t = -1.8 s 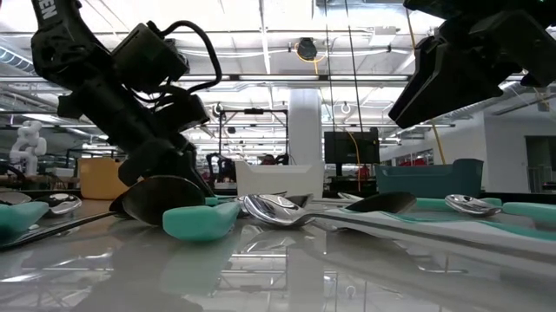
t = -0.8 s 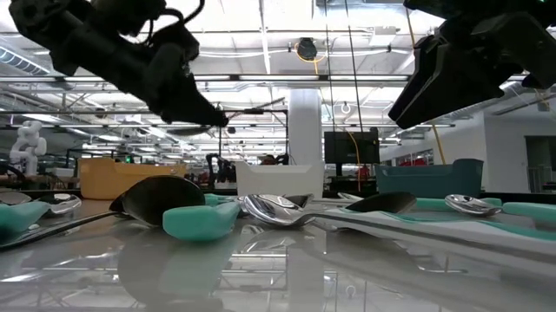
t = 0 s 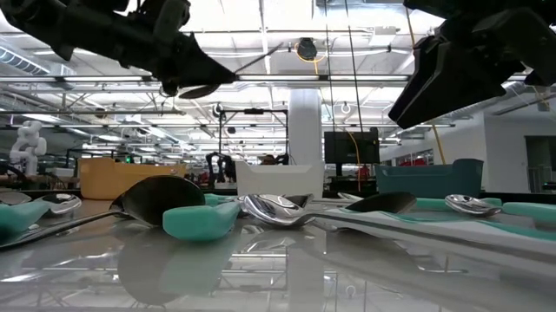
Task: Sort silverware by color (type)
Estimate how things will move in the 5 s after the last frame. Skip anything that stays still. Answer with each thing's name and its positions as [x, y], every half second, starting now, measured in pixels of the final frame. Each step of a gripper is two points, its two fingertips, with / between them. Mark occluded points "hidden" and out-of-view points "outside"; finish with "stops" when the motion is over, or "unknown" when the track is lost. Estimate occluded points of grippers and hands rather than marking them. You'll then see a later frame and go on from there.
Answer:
silver metal spoon: [227, 75] [207, 66] [176, 94] [146, 116] [127, 139] [126, 149] [125, 160] hidden hidden hidden hidden
robot's left gripper: [234, 78]/[235, 78] [211, 66]/[211, 65] [182, 99]/[182, 99] [148, 123]/[149, 123] [134, 143]/[134, 143] [130, 153]/[130, 153] [128, 169]/[130, 169] [127, 169]/[133, 171] [157, 150]/[162, 151] [172, 133]/[175, 132] [174, 116]/[176, 113]
robot's right gripper: [399, 124]/[392, 118] [399, 124]/[392, 118] [398, 123]/[390, 117] [401, 124]/[393, 119] [397, 120]/[390, 116] [395, 120]/[388, 116] [395, 121]/[388, 116] [395, 121]/[388, 116] [396, 121]/[388, 117] [376, 89]/[366, 93] [342, 46]/[328, 58]

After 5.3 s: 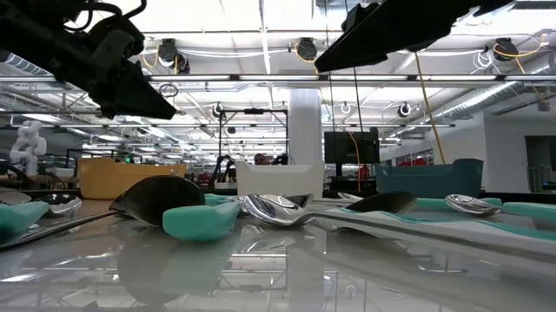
silver metal spoon: [367, 205] [367, 205] [367, 205] [367, 205] [368, 206] [363, 208] [349, 205] [365, 192] [380, 179] [356, 142] [291, 114]
robot's right gripper: [333, 57]/[318, 67] [347, 79]/[316, 85] [351, 176]/[317, 168] [355, 186]/[315, 176] [359, 217]/[321, 207] [356, 241]/[334, 235] [379, 245]/[371, 244] [383, 246]/[382, 246] [405, 208]/[404, 208] [388, 155]/[388, 155] [307, 129]/[307, 129]

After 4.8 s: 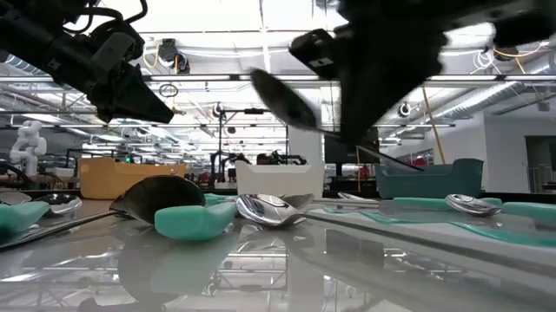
silver metal spoon: [323, 124] [254, 102] [236, 81] [218, 60] [203, 44] [192, 38] [182, 35] [176, 36] [177, 49] [176, 57] [180, 54]
robot's left gripper: [171, 119]/[173, 116] [171, 115]/[172, 111] [173, 102]/[174, 98] [176, 108]/[176, 104] [196, 97]/[195, 89] [202, 81]/[200, 67] [208, 82]/[204, 70] [206, 75]/[205, 72] [201, 91]/[201, 90] [197, 101]/[197, 101] [198, 102]/[197, 101]
robot's right gripper: [344, 142]/[344, 142] [259, 113]/[259, 113] [225, 53]/[225, 53] [210, 35]/[210, 35] [206, 50]/[206, 50] [193, 34]/[193, 34] [179, 27]/[179, 28] [174, 25]/[174, 25] [181, 57]/[185, 58] [166, 36]/[177, 43] [173, 41]/[174, 41]

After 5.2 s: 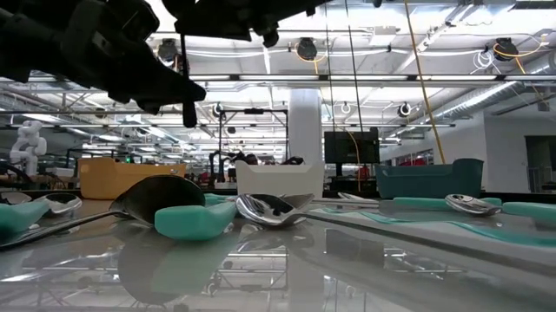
silver metal spoon: [182, 53] [216, 70] [226, 49] [223, 45] [221, 42] [218, 35] [207, 31] [186, 51] [175, 72] [168, 89] [209, 3]
robot's left gripper: [203, 98]/[202, 96] [205, 98]/[204, 92] [219, 67]/[226, 60] [230, 62]/[245, 70] [232, 62]/[236, 64] [232, 55]/[233, 55] [212, 58]/[213, 58] [196, 70]/[196, 70] [176, 93]/[177, 92] [168, 106]/[169, 105] outside
robot's right gripper: [183, 32]/[183, 32] [217, 58]/[217, 58] [228, 35]/[228, 35] [228, 29]/[228, 29] [228, 26]/[228, 26] [224, 30]/[228, 33] [243, 43]/[251, 49] [267, 38]/[269, 48] [301, 76]/[298, 82] [308, 86]/[304, 90] [244, 88]/[250, 90]

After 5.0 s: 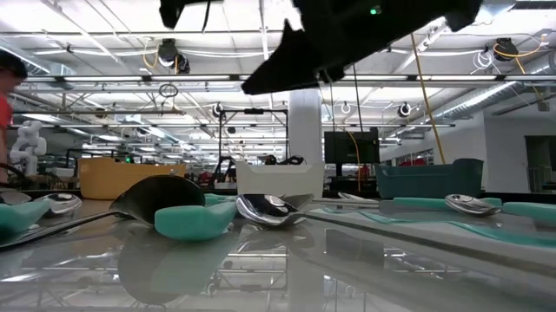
silver metal spoon: [209, 3] [252, 2] hidden hidden hidden [301, 64] [299, 61] [297, 63] [296, 68] [294, 72] [294, 72]
robot's left gripper: outside outside outside outside outside [309, 27]/[309, 43] [306, 44]/[300, 69] [298, 60]/[291, 74] [294, 68]/[286, 82] [293, 79]/[289, 85] [293, 86]/[290, 90]
robot's right gripper: [244, 88]/[250, 90] [249, 47]/[264, 50] [269, 17]/[278, 20] [292, 16]/[292, 16] [349, 90]/[349, 90] [350, 114]/[350, 114] [353, 113]/[353, 114] [349, 106]/[349, 106] stops

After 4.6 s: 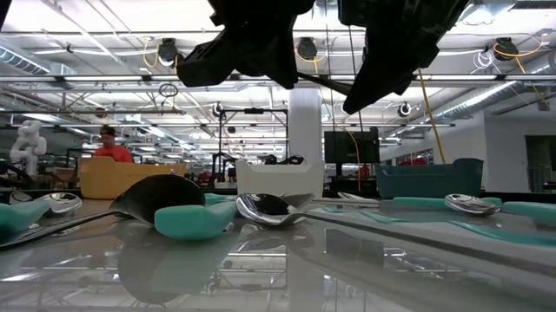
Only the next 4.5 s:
silver metal spoon: [294, 73] [294, 72] [292, 69] [286, 68] [254, 40] hidden [139, 60] [143, 92] [144, 130] [140, 150]
robot's left gripper: [293, 83]/[290, 86] [294, 84]/[289, 91] [298, 87]/[294, 94] [295, 89]/[295, 89] [256, 68]/[256, 68] [210, 14]/[210, 14] [169, 47]/[169, 47] [159, 113]/[159, 113] [153, 144]/[153, 144] [145, 168]/[145, 168]
robot's right gripper: [351, 107]/[351, 107] [350, 106]/[350, 107] [347, 101]/[347, 102] [347, 101]/[347, 105] [366, 115]/[364, 122] [374, 121]/[371, 127] [374, 121]/[371, 126] [373, 120]/[369, 125] [369, 117]/[363, 121] [368, 116]/[363, 120]

